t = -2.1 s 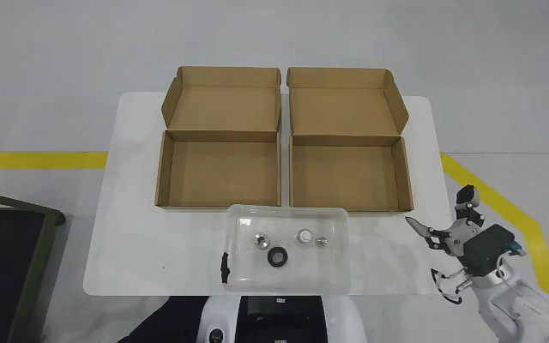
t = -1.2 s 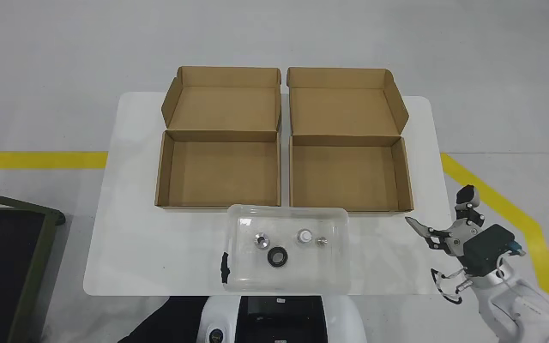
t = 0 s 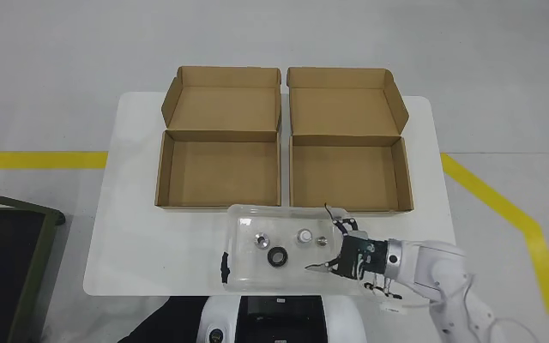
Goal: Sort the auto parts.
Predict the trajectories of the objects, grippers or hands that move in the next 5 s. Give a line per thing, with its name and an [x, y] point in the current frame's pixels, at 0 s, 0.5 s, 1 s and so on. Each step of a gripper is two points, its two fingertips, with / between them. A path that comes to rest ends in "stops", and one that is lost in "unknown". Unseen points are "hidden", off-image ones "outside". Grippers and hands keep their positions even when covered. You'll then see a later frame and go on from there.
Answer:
white dropper bottle: [305, 236] [305, 236] [305, 236] [304, 236] [303, 238] [299, 225] [300, 194] [310, 163] [316, 150] [315, 162] [311, 174]
robot's right gripper: [307, 271]/[321, 208] [299, 274]/[306, 213] [298, 259]/[303, 222] [300, 247]/[303, 227] [299, 248]/[301, 230] [292, 240]/[295, 219] [293, 204]/[298, 178] [306, 182]/[313, 148] [304, 175]/[316, 137] [319, 178]/[330, 143] [297, 199]/[307, 173]

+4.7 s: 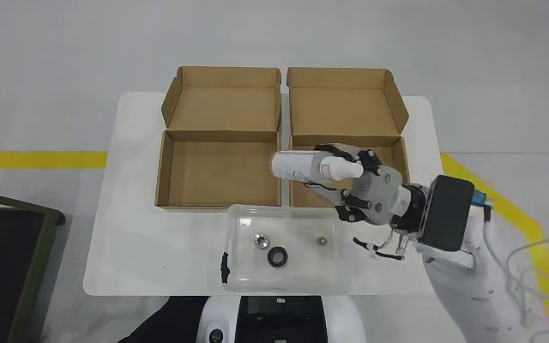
white dropper bottle: [314, 166] [310, 180] [309, 173] [311, 167] [313, 169] [330, 147] [315, 164] [324, 187] [332, 194] [337, 199] [339, 202]
robot's right gripper: [307, 183]/[317, 152] [298, 201]/[307, 179] [304, 175]/[313, 158] [304, 174]/[313, 159] [305, 174]/[314, 160] [323, 149]/[331, 139] [307, 167]/[314, 155] [301, 192]/[326, 154] [307, 204]/[337, 147] [322, 242]/[342, 175] [318, 276]/[328, 210]

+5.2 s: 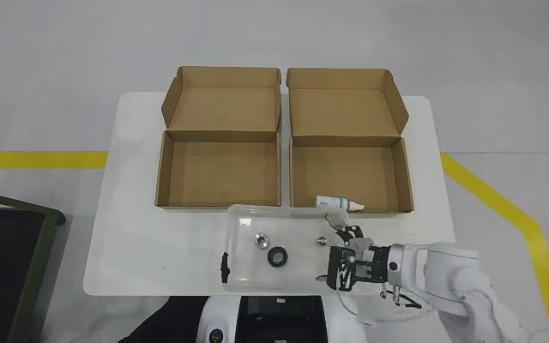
small yellowish light bulb: [322, 242] hidden hidden hidden [318, 242] [303, 234] [284, 223] [275, 203] [305, 143] [324, 111] [316, 115]
robot's right gripper: [318, 281]/[326, 217] [317, 271]/[325, 217] [316, 260]/[320, 226] [317, 255]/[319, 227] [316, 243]/[316, 239] [299, 239]/[300, 234] [272, 238]/[274, 232] [270, 207]/[272, 199] [302, 147]/[306, 139] [324, 110]/[328, 102] [311, 118]/[315, 111]

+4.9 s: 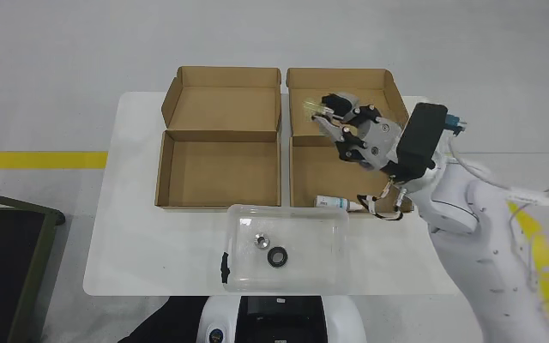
small yellowish light bulb: [319, 109] [303, 141] hidden hidden hidden hidden hidden [319, 182] stops
robot's right gripper: [316, 113]/[320, 106] [301, 142]/[303, 138] [307, 160]/[309, 156] [316, 168]/[318, 164] [317, 168]/[319, 164] [302, 181]/[325, 143] [295, 202]/[317, 148] [289, 242]/[305, 180] [280, 274]/[286, 210] [275, 284]/[278, 228] [273, 277]/[275, 231]

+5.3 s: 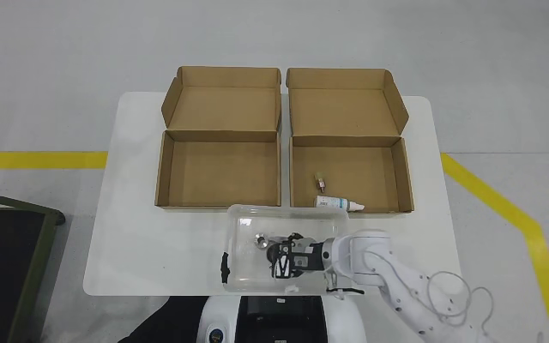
dark metal cylinder: [276, 254] [276, 250] [276, 242] [276, 217] [293, 177] [312, 140] [323, 135] [311, 146] [285, 169] [269, 172] [260, 171]
robot's right gripper: [271, 268]/[273, 239] [271, 263]/[273, 237] [271, 258]/[273, 229] [267, 234]/[272, 201] [285, 199]/[292, 161] [307, 154]/[319, 114] [322, 149]/[334, 105] [307, 160]/[318, 120] [277, 185]/[285, 153] [261, 184]/[270, 158] [246, 181]/[255, 158]

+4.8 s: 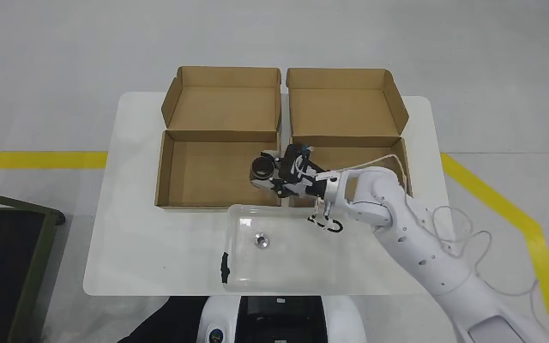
dark metal cylinder: [262, 171] [255, 172] [248, 173] [247, 176] [252, 179] hidden [256, 182] stops
robot's right gripper: [252, 182]/[261, 157] [238, 182]/[247, 159] [235, 183]/[243, 161] [240, 186]/[248, 166] [241, 194]/[253, 162] [235, 201]/[250, 152] [239, 245]/[248, 184] [242, 270]/[245, 214] [250, 272]/[252, 223] [256, 263]/[258, 225] [255, 247]/[257, 232]

